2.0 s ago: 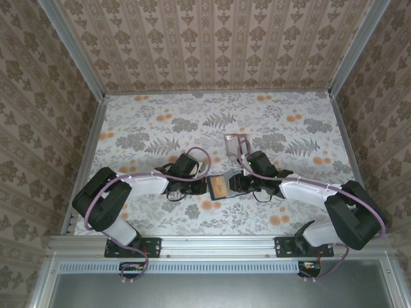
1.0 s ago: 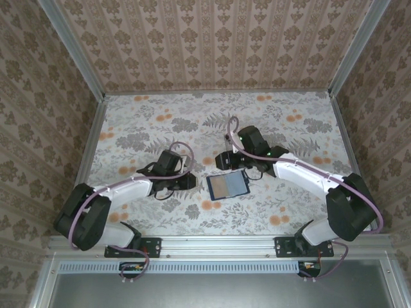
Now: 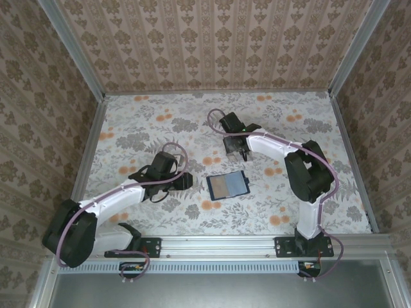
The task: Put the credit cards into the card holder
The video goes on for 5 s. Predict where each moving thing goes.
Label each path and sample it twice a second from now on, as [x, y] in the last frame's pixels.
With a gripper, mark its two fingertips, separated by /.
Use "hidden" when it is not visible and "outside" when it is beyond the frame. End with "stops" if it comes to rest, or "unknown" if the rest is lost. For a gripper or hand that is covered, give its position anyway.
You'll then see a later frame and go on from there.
clear plastic card stand: [238, 147] [242, 148] [247, 148] [249, 147] [251, 146] stops
orange card with black stripe: hidden hidden hidden hidden hidden [238, 176] [233, 185] [230, 184] [227, 182] [226, 185] [223, 186]
robot's left gripper: [183, 181]/[191, 180] [178, 180]/[187, 180] [179, 178]/[188, 178] [180, 177]/[189, 178] [186, 180]/[194, 180] [194, 190]/[202, 190] [202, 189]/[206, 189] [205, 186]/[207, 186] stops
robot's right gripper: [232, 145]/[245, 141] [239, 144]/[251, 139] [244, 140]/[251, 137] [248, 138]/[248, 138] [250, 133]/[250, 133] [239, 175]/[240, 175] [235, 179]/[236, 179] [233, 179]/[233, 180] [230, 176]/[230, 176] [231, 180]/[231, 181] [226, 181]/[227, 181]

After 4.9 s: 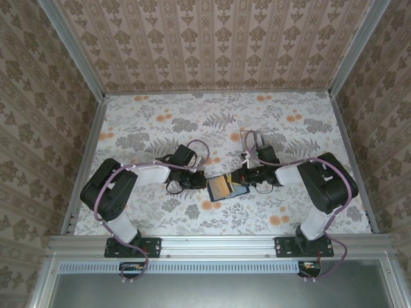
robot's left gripper: [205, 186]/[205, 186] [205, 186]/[205, 186] [205, 186]/[206, 186] [204, 186]/[205, 186] [204, 186]/[205, 186] [204, 186]/[205, 186] [204, 187]/[205, 187] [204, 186]/[206, 186] [192, 178]/[198, 177] [173, 176]/[185, 175] [152, 174]/[174, 171]
robot's right gripper: [228, 180]/[228, 180] [222, 184]/[222, 184] [223, 185]/[226, 186] [234, 185]/[240, 185] [237, 188]/[243, 189] [238, 188]/[241, 189] [235, 186]/[238, 186] [226, 183]/[230, 184] [218, 187]/[223, 188] [234, 144]/[247, 143] [247, 143]/[262, 140]

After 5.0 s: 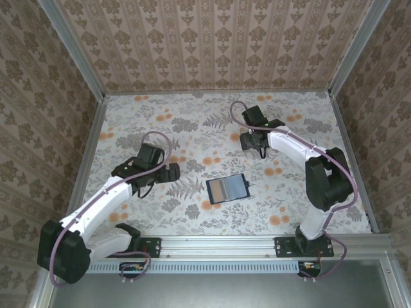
clear plastic card stand: [253, 143] [257, 145] [262, 144] [266, 142] stops
robot's left gripper: [152, 174]/[174, 171] [152, 175]/[174, 173] [151, 178]/[173, 176] [153, 179]/[174, 177] [153, 181]/[175, 180] [181, 187]/[198, 192] [191, 188]/[206, 191] [197, 191]/[210, 193] [199, 193]/[209, 195] [202, 192]/[209, 193] [204, 190]/[207, 190]
robot's right gripper: [247, 143]/[262, 140] [253, 144]/[266, 140] [259, 140]/[269, 136] [263, 136]/[268, 134] [265, 136]/[265, 135] [259, 148]/[260, 148] [238, 182]/[238, 182] [239, 183]/[240, 183] [239, 183]/[239, 183] [237, 185]/[238, 185] [236, 185]/[236, 185]

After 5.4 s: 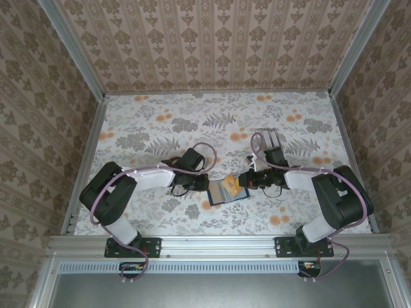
dark blue card holder: [228, 190] [225, 186] [222, 184] stops
orange card with black stripe: [218, 192] [216, 186] [213, 183] stops
orange credit card: [232, 185] [229, 184] [227, 183] [226, 183] [225, 185] [224, 186] [224, 187] [222, 185] [220, 183] stops
robot's left gripper: [204, 186]/[206, 186] [205, 179]/[206, 179] [202, 176]/[203, 176] stops
robot's right gripper: [235, 184]/[235, 184] [231, 184]/[231, 184] [230, 184]/[230, 184] [229, 184]/[229, 184] [228, 186]/[228, 186] [228, 187]/[228, 187] [228, 189]/[228, 189] [227, 186]/[228, 186] [224, 183]/[224, 184] [218, 183]/[219, 184] [221, 184]/[226, 187]

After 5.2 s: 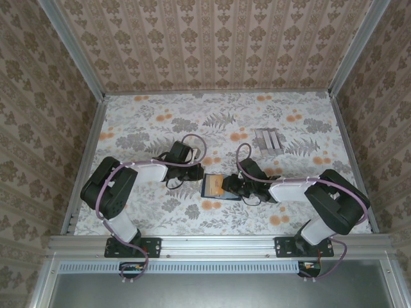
orange credit card: [217, 185] [215, 187] [213, 188] [213, 191] [214, 192] [214, 192] [214, 192] [214, 192] [213, 192] [214, 193] [218, 191]
robot's left gripper: [202, 176]/[203, 176] [201, 178]/[202, 178] [202, 179]/[203, 179] [203, 180]/[203, 180] [203, 184]/[203, 184] [201, 185]/[202, 185] [191, 193]/[195, 193] [199, 198]/[201, 198] stops
robot's right gripper: [223, 186]/[226, 187] [221, 189]/[222, 189] [218, 191]/[220, 191] [215, 190]/[220, 191] [215, 190]/[220, 192] [213, 189]/[218, 191] [216, 189]/[223, 192] [216, 193]/[222, 194] [213, 192]/[218, 193] [218, 191]/[225, 192] [230, 192]/[238, 194]

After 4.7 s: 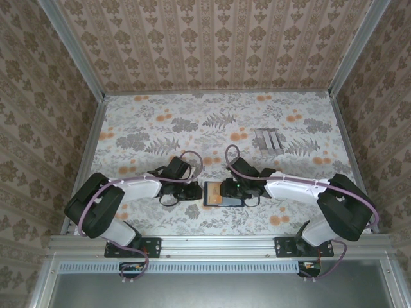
robot's left gripper: [200, 197]/[202, 197] [199, 195]/[201, 195] [202, 190]/[207, 189] [209, 185]/[213, 184] [204, 182]/[208, 181] [202, 185]/[206, 184] [202, 187]/[206, 186] stops
robot's right gripper: [223, 192]/[231, 193] [234, 189]/[242, 191] [245, 189]/[253, 191] [245, 192]/[252, 193] [238, 186]/[243, 187] [233, 187]/[240, 188] [230, 191]/[236, 192] [229, 192]/[234, 193] [230, 192]/[236, 192] [228, 193]/[233, 193] [226, 192]/[230, 192]

